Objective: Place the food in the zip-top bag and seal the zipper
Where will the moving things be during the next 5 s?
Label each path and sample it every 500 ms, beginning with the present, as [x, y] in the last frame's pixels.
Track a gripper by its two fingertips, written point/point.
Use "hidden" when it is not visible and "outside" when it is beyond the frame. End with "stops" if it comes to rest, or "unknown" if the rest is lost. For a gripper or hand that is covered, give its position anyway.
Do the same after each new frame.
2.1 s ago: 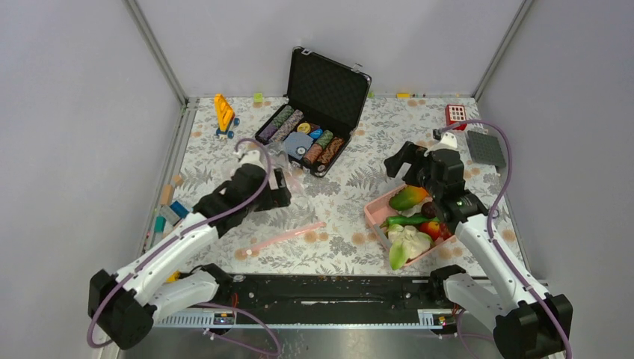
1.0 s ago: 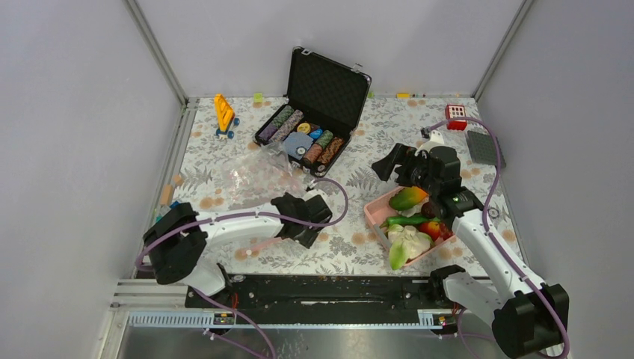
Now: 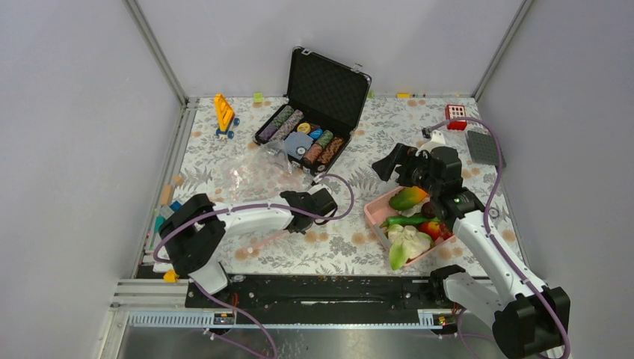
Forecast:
clear zip-top bag: [271, 195] [271, 187] [257, 185] [276, 188] [280, 185] [281, 186] [282, 186] [283, 186] [284, 190] stops
robot's left gripper: [291, 220]/[292, 221] [297, 188]/[298, 188] [255, 165]/[256, 165] [296, 162]/[297, 162] [302, 161]/[303, 161] [301, 163]/[302, 163] [301, 168]/[302, 168] [300, 168]/[301, 168] [260, 174]/[274, 173] [288, 176]/[319, 178] [290, 184]/[321, 184]
robot's right gripper: [373, 165]/[395, 168] [358, 174]/[379, 173] [311, 189]/[327, 173] [300, 181]/[319, 168] [307, 173]/[331, 164] [307, 176]/[331, 165] [308, 177]/[331, 169] [311, 176]/[319, 173] [324, 182]/[324, 182] [319, 185]/[319, 185] [319, 184]/[319, 184]

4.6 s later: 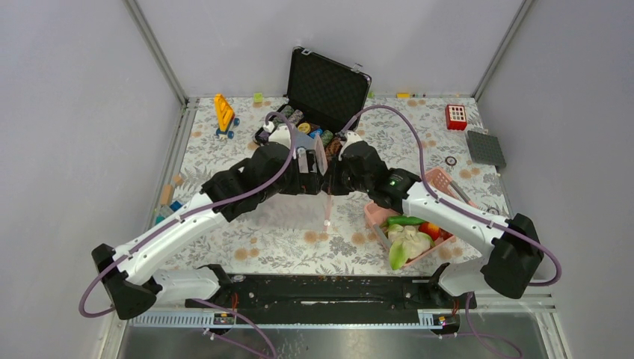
green and orange mango: hidden hidden hidden hidden hidden hidden [409, 195] [409, 195] [409, 195] [409, 194] [370, 180]
robot's left gripper: [292, 177]/[323, 179] [287, 185]/[319, 184] [296, 193]/[325, 193] [297, 192]/[305, 192] [266, 173]/[267, 173] [284, 177]/[285, 177] [290, 177]/[291, 177] [292, 177]/[293, 177] stops
robot's right gripper: [318, 185]/[318, 185] [320, 184]/[320, 184] [325, 179]/[325, 179] [330, 178]/[330, 178] [315, 189]/[315, 189] [310, 189]/[322, 188] [346, 161]/[371, 164] [400, 190]/[423, 205] [401, 190]/[420, 205] [407, 187]/[419, 200] [388, 177]/[402, 183]

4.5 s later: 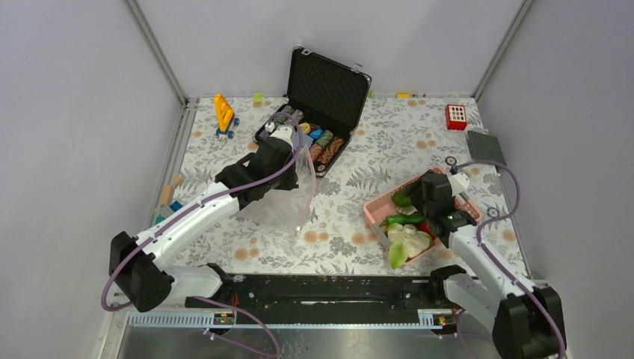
green and orange mango: [409, 193] [366, 179] [322, 172] [317, 172] [306, 188] [285, 201] [261, 207] stops
robot's right gripper: [408, 186]/[420, 199] [379, 177]/[394, 181] [312, 172]/[322, 165] [311, 172]/[326, 167] [305, 180]/[321, 169] [309, 180]/[331, 167] [377, 169]/[405, 176] [417, 193]/[444, 205] [414, 199]/[439, 209] [410, 201]/[433, 210] [414, 202]/[429, 208]

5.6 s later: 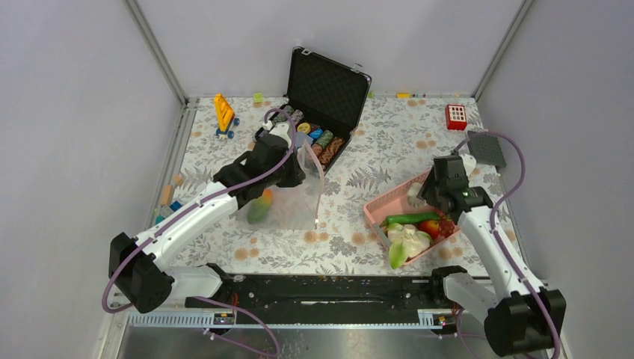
white oyster mushroom: [417, 194] [421, 188] [403, 205] stops
robot's right gripper: [424, 194]/[440, 202] [428, 190]/[444, 197] [406, 203]/[428, 211] [415, 199]/[439, 209] [418, 200]/[438, 207] [419, 203]/[434, 208] [424, 193]/[439, 199] [418, 195]/[437, 202] [418, 198]/[432, 204] [426, 189]/[440, 196] [385, 168]/[396, 171]

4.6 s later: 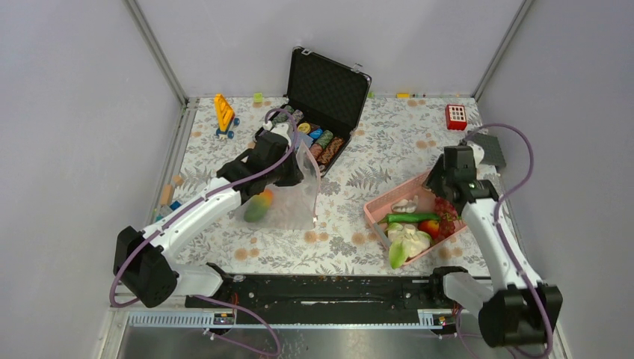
dark purple round fruit: hidden [318, 162] [300, 164] [312, 186] [272, 202] stops
cauliflower with green leaf: [408, 244] [408, 244] [408, 244] [408, 244] [408, 244] [408, 244] [408, 244] [411, 242] [416, 240] [416, 240] [418, 235]
robot's right gripper: [429, 183]/[443, 190] [353, 172]/[361, 171] [296, 170]/[303, 169] [304, 182]/[324, 181] [306, 178]/[330, 171] [388, 182]/[415, 189] [394, 215]/[420, 223] [388, 218]/[406, 223] [399, 215]/[401, 216] [400, 210]/[414, 213] [396, 209]/[407, 212]

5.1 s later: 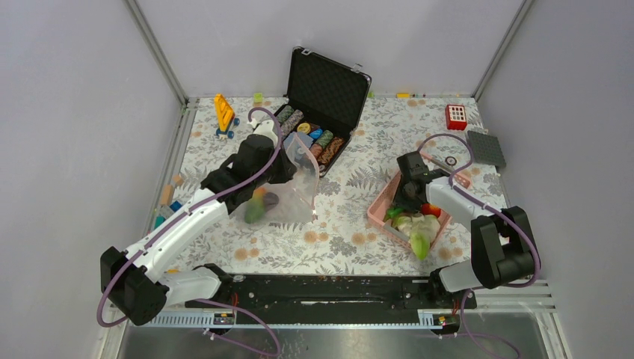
white oyster mushroom: hidden [393, 187] [393, 187] [393, 187] [393, 187] [408, 174] [352, 166] [318, 168] [308, 166] [303, 162] [299, 193]
cauliflower with green leaf: [419, 233] [425, 222] stops
robot's right gripper: [397, 207]/[405, 210] [401, 203]/[401, 203] [403, 196]/[406, 198] [393, 194]/[406, 199] [396, 187]/[399, 189] [413, 177]/[414, 177] [366, 167]/[367, 167] [318, 163]/[319, 163] [318, 169]/[319, 169] [311, 161]/[316, 160] [299, 176]/[319, 169]

